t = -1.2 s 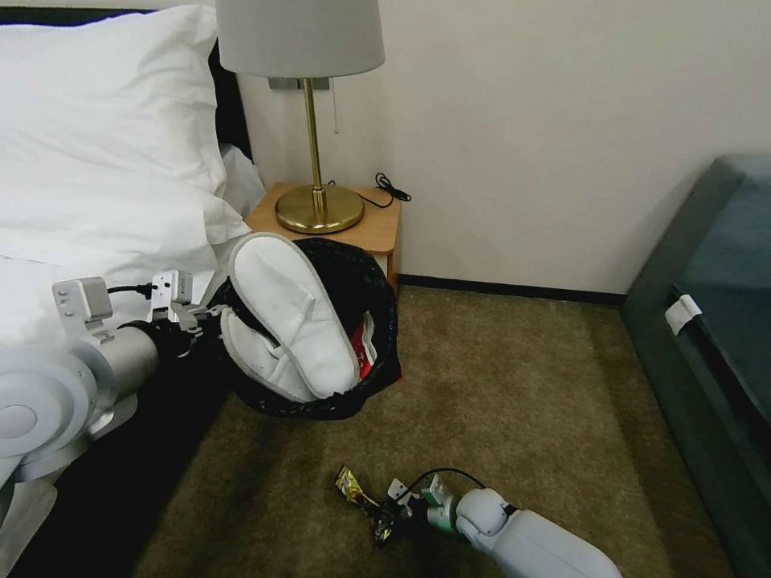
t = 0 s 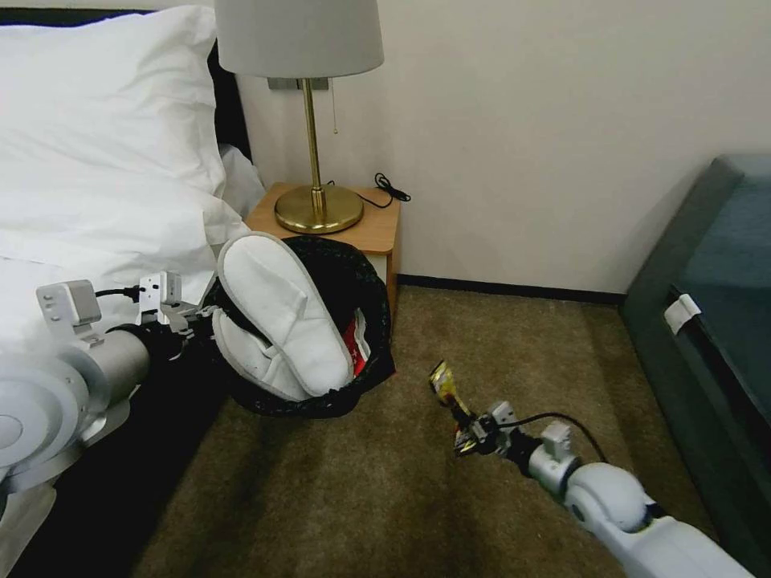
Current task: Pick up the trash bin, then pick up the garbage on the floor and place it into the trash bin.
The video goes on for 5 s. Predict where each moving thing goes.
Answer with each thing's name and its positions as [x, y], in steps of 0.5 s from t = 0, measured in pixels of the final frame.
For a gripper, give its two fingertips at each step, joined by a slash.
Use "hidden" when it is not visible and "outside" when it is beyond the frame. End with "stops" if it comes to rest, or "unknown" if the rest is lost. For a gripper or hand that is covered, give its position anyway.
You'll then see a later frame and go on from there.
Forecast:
black-lined trash bin with white slippers: [302, 326] [322, 361] [343, 397] [351, 412] [351, 413] [353, 410] [351, 405] [348, 400] [340, 389] [335, 379] [335, 372]
gold snack wrapper: [453, 407] [432, 327] [412, 246] [389, 276] [369, 338] [356, 336] [343, 363] [331, 397] [325, 397] [319, 387] [318, 382]
robot's left gripper: [236, 307]/[237, 307] [251, 333]/[252, 333] [285, 369]/[286, 369] [293, 380]/[294, 380] [292, 381]/[293, 381] [293, 379]/[294, 379] [292, 370]/[293, 370] [290, 369]/[291, 369] [282, 362]/[283, 361] [275, 352]/[276, 352] [280, 344]/[281, 344]
robot's right gripper: [450, 416]/[450, 416] [495, 288]/[495, 288] [435, 208]/[435, 208] [378, 287]/[378, 288] [368, 350]/[367, 350] [361, 327]/[344, 357] [374, 310]/[342, 370] [389, 244]/[345, 294] [504, 204]/[448, 212] [567, 261]/[507, 267] [586, 323]/[523, 323]

